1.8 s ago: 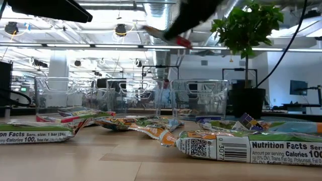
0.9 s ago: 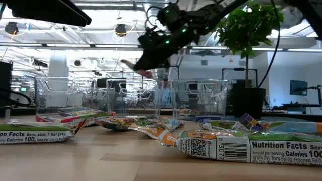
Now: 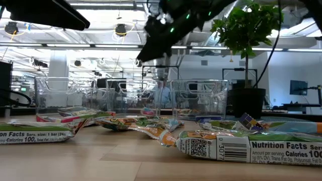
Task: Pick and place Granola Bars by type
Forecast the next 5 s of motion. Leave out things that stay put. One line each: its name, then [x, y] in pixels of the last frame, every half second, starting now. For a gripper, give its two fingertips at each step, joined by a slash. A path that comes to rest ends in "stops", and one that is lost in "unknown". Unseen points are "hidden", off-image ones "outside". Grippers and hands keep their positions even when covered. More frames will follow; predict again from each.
robot's left gripper: [90, 25]/[86, 27] [90, 26]/[86, 28] [95, 33]/[92, 34] [101, 37]/[99, 38] [100, 37]/[99, 38] [79, 55]/[70, 48] outside outside outside outside outside
robot's right gripper: [138, 58]/[142, 60] [189, 27]/[184, 32] [256, 49]/[245, 51] [278, 91]/[262, 92] [292, 108]/[265, 108] [296, 109]/[267, 108] [297, 112]/[268, 110] [297, 112]/[266, 109] [295, 111]/[265, 108] stops

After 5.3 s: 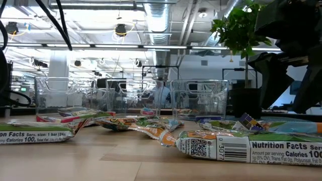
red and green granola bar: hidden hidden hidden [2, 113] [23, 95] [59, 64] [83, 51] [107, 57] [133, 69] [135, 84] [138, 112]
robot's left gripper: outside outside outside outside [4, 123]/[2, 125] [66, 70]/[67, 71] [84, 52]/[87, 55] [109, 54]/[113, 57] [137, 68]/[140, 69] [134, 76]/[139, 78] [135, 77]/[141, 79]
robot's right gripper: [294, 110]/[263, 107] [294, 110]/[263, 106] [293, 109]/[262, 105] [289, 109]/[260, 105] [289, 109]/[260, 105] [288, 108]/[258, 104] [288, 108]/[258, 103] [285, 104]/[254, 100] [285, 104]/[254, 100] [284, 103]/[253, 99] [289, 130]/[260, 122]

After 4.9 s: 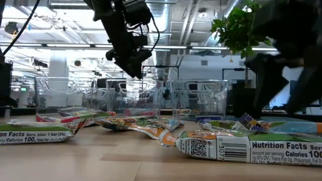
orange and blue granola bar: [291, 129] [292, 129] [273, 111] [254, 92] [230, 78] [199, 70] [194, 75] [192, 101] [191, 109] [191, 112] [191, 113]
robot's left gripper: [134, 77]/[140, 79] [137, 76]/[142, 78] [137, 66]/[141, 67] [106, 43]/[106, 41] [74, 35]/[72, 33] [69, 55]/[66, 53] [69, 58]/[65, 57] [74, 67]/[72, 67] [80, 100]/[82, 101] [94, 102]/[98, 103] [88, 110]/[94, 112]
robot's right gripper: [286, 112]/[257, 108] [292, 142]/[265, 134] [290, 133]/[280, 130] [274, 119]/[265, 116] [213, 60]/[210, 56] [189, 66]/[191, 64] [191, 78]/[194, 78] [190, 78]/[195, 77] [179, 72]/[187, 70] [179, 60]/[184, 55] [195, 49]/[198, 41]

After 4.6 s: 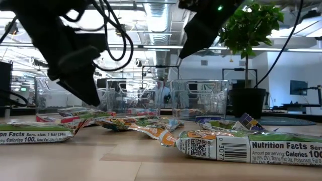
purple and green granola bar: [79, 114] [78, 115] [67, 116] [37, 117] [12, 118] [13, 113] [24, 99] [44, 84] [70, 70] [85, 67] [80, 85]
robot's left gripper: [93, 104]/[99, 105] [87, 111]/[93, 112] [78, 117]/[85, 118] [39, 124]/[42, 125] [14, 122]/[14, 125] [11, 123]/[10, 124] [16, 118]/[15, 118] [67, 56]/[67, 56] [94, 49]/[95, 51] [88, 68]/[89, 70] [79, 81]/[80, 83]
robot's right gripper: [181, 57]/[185, 51] [198, 47]/[201, 39] [221, 38]/[224, 30] [233, 24]/[236, 17] [231, 26]/[234, 19] [230, 27]/[234, 20] [232, 34]/[235, 25] [232, 34]/[235, 26] [232, 35]/[235, 26] [235, 48]/[237, 36] [235, 48]/[237, 37]

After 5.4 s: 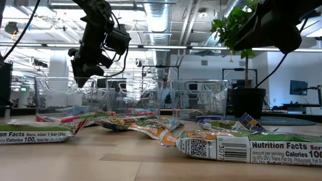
orange and green granola bar: [249, 147] [249, 147] [249, 147] [249, 147] [249, 147] [249, 147] [249, 147] [249, 147] [247, 146] [242, 144] [246, 140]
robot's left gripper: [76, 83]/[79, 87] [83, 67]/[87, 70] [95, 46]/[98, 45] [86, 47]/[86, 47] stops
robot's right gripper: [234, 48]/[237, 37] [231, 48]/[234, 39] [224, 68]/[221, 67] [216, 70]/[219, 79] [260, 68]/[227, 85] [292, 63]/[236, 86] [282, 119]/[228, 124] [291, 123]/[235, 127] [297, 162]/[238, 151] [273, 166]/[234, 155] [255, 156]/[240, 152]

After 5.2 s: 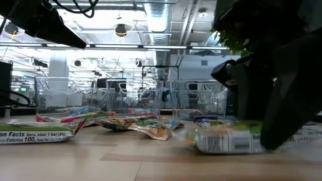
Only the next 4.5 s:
orange and green granola bar: [250, 138] [225, 41] [201, 23] [200, 45] [200, 66] [199, 88] [198, 109] stops
robot's left gripper: [86, 47]/[86, 46] [86, 47]/[86, 46] [86, 47]/[86, 47] [86, 47]/[86, 47] [86, 48]/[86, 48] [86, 48]/[86, 48] [86, 48]/[86, 48] [87, 50]/[87, 50] [101, 57]/[101, 53] [105, 76]/[107, 71]
robot's right gripper: [259, 139]/[243, 136] [241, 51]/[226, 57] [201, 28]/[198, 30] [182, 49]/[184, 50] [190, 79]/[193, 78] [195, 83]/[198, 83] [193, 85]/[199, 83] [176, 68]/[181, 66] [189, 61]/[190, 57] [226, 42]/[224, 40]

